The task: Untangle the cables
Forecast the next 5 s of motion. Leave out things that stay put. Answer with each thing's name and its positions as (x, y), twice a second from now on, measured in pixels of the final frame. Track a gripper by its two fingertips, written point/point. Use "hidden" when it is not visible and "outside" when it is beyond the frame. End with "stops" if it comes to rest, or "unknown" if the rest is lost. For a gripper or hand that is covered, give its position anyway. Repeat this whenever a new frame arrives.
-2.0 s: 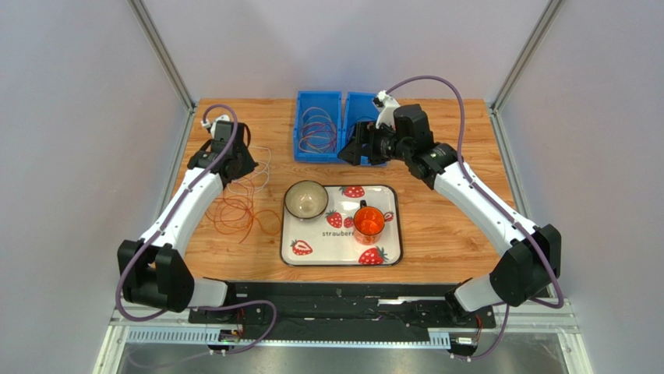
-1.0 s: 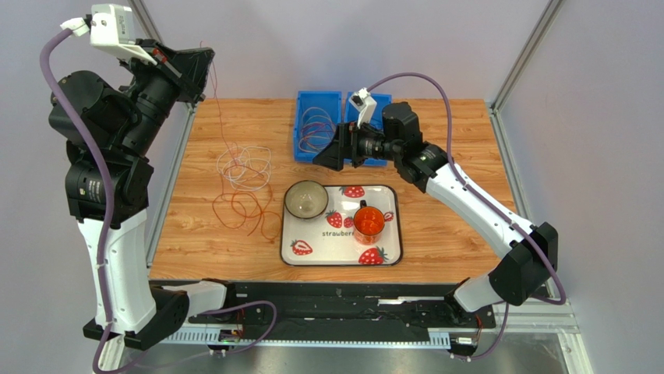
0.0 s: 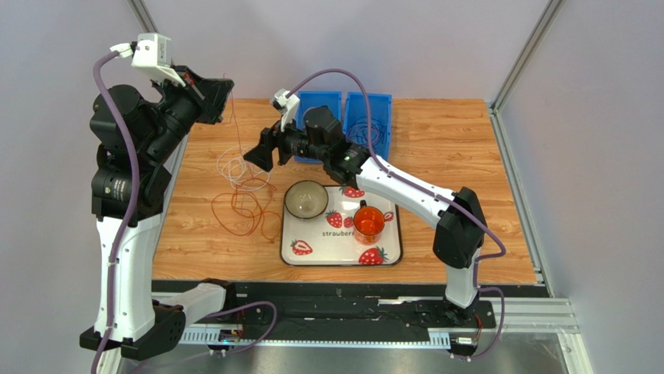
thin pink cable: (242, 154) (241, 154) (255, 150) (269, 146) (270, 157) (271, 153) (279, 143) (309, 115) (335, 92) (349, 86) (358, 89)
robot's left gripper: (231, 80)/(231, 80) (231, 80)/(231, 80) (220, 87)/(227, 86) (232, 176)/(254, 165) (240, 174)/(258, 166) (248, 187)/(263, 178) (255, 186)/(255, 186) (224, 190)/(224, 190) (215, 201)/(233, 181) (204, 193)/(228, 178) (207, 203)/(233, 191)
robot's right gripper: (244, 157)/(259, 142) (235, 154)/(239, 149) (241, 148)/(241, 148) (267, 112)/(267, 112) (271, 122)/(271, 122) (272, 120)/(272, 120) (274, 105)/(274, 105) (306, 74)/(306, 74) (331, 45)/(331, 45) (346, 39)/(346, 39) (357, 41)/(357, 41)

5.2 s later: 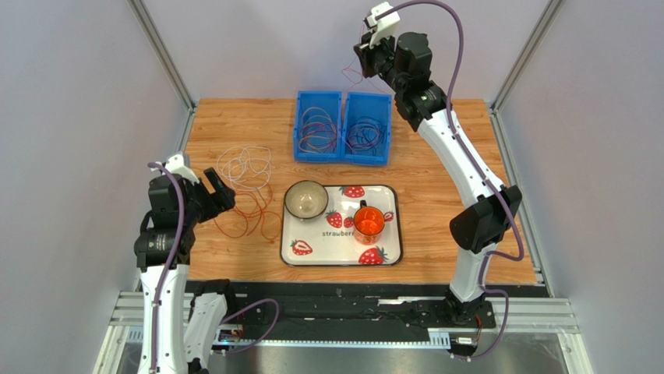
thin pink cable: (362, 91) (363, 97) (364, 111) (363, 122) (363, 130) stops
robot's left gripper: (208, 203)/(233, 192) (208, 202)/(232, 192) (210, 203)/(233, 193) (210, 203)/(233, 193) (211, 203)/(233, 193) (210, 203)/(233, 193) (214, 203)/(234, 193) (221, 209)/(237, 197) (229, 218)/(241, 201) (229, 212)/(238, 199) (234, 206)/(234, 206)
robot's right gripper: (357, 47)/(357, 47) (366, 47)/(366, 47) (365, 67)/(365, 67) (361, 83)/(361, 83) (362, 110)/(364, 110) (362, 105)/(376, 106) (377, 136)/(393, 137) (374, 154)/(389, 155) (374, 160)/(389, 161) stops

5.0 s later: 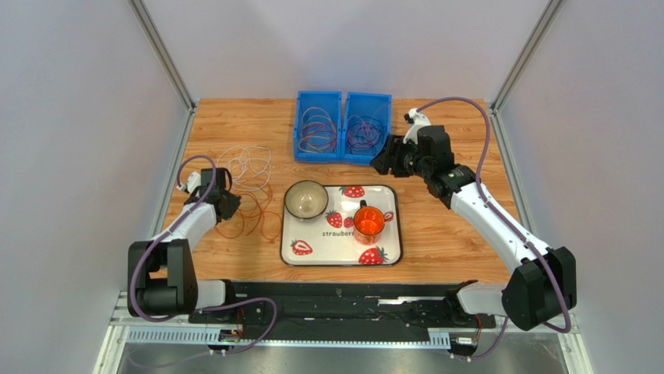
red cable: (237, 211) (240, 206) (238, 187) (246, 184) (246, 184) (243, 185) (241, 186) (244, 179) (249, 150) (255, 107) (313, 82)
robot's left gripper: (234, 206)/(234, 206) (229, 194)/(229, 194) (232, 161)/(232, 161) (243, 162)/(243, 162) (242, 170)/(242, 170) (242, 170)/(242, 170) (241, 168)/(241, 168) (204, 176)/(227, 170) (190, 210)/(213, 203) (193, 219)/(214, 211) (190, 220)/(210, 211)
robot's right gripper: (371, 164)/(385, 164) (363, 165)/(376, 164) (321, 159)/(331, 155) (265, 166)/(270, 159) (240, 185)/(245, 179) (234, 187)/(236, 184) (234, 184)/(234, 184) (237, 174)/(237, 174) (238, 121)/(238, 121) (250, 42)/(250, 42) (275, 7)/(275, 7)

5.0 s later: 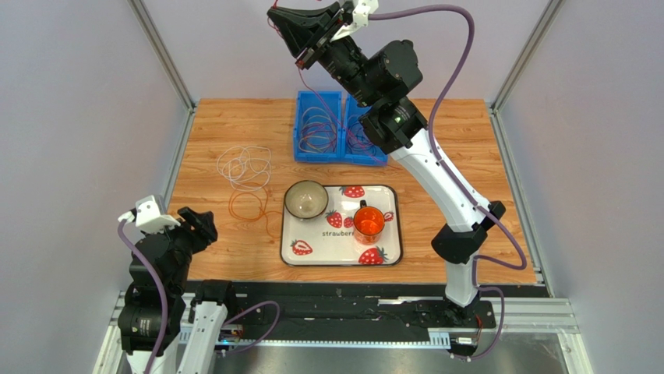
red cable: (314, 82) (292, 93) (310, 79) (322, 81) (323, 97) (321, 114) (321, 130) (321, 139) (321, 140) (321, 141) (327, 146)
robot's right gripper: (273, 8)/(273, 8) (287, 6)/(287, 6) (285, 16)/(285, 16) (312, 4)/(312, 4) (310, 22)/(310, 22) (306, 55)/(306, 55) (307, 73)/(307, 73) (303, 89)/(313, 87) (308, 97)/(322, 96) (309, 102)/(330, 105) (324, 147)/(339, 150)

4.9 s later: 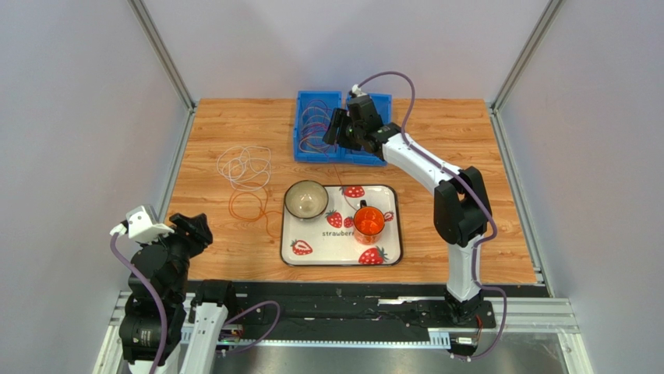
red cable: (327, 146) (329, 148) (329, 148) (329, 148) (328, 147) (321, 139) (318, 130) (318, 123) stops
robot's right gripper: (324, 140)/(339, 143) (321, 164)/(335, 165) (321, 172)/(334, 171) (325, 172)/(335, 170) (325, 174)/(325, 174) (315, 153)/(315, 153) (306, 115)/(306, 115) (311, 107)/(311, 107) (306, 88)/(306, 88) (304, 96)/(304, 96) (313, 109)/(313, 109)

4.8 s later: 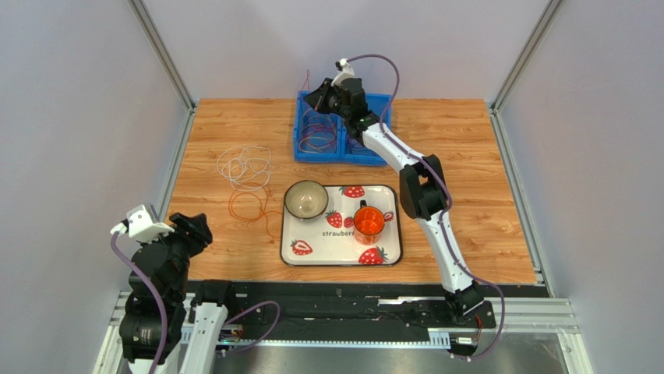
robot's left gripper: (184, 223)/(202, 213) (184, 223)/(202, 213) (184, 223)/(202, 213) (185, 222)/(202, 213) (215, 206)/(227, 199) (228, 211)/(244, 199) (235, 218)/(248, 205) (238, 221)/(248, 209) (239, 220)/(249, 208) (238, 218)/(246, 207) (244, 216)/(249, 209)
robot's right gripper: (307, 98)/(307, 98) (318, 119)/(318, 119) (310, 124)/(322, 125) (316, 118)/(332, 118) (335, 141)/(352, 142) (352, 156)/(370, 156) (357, 163)/(375, 163) (358, 165)/(376, 165) (358, 168)/(375, 168) stops

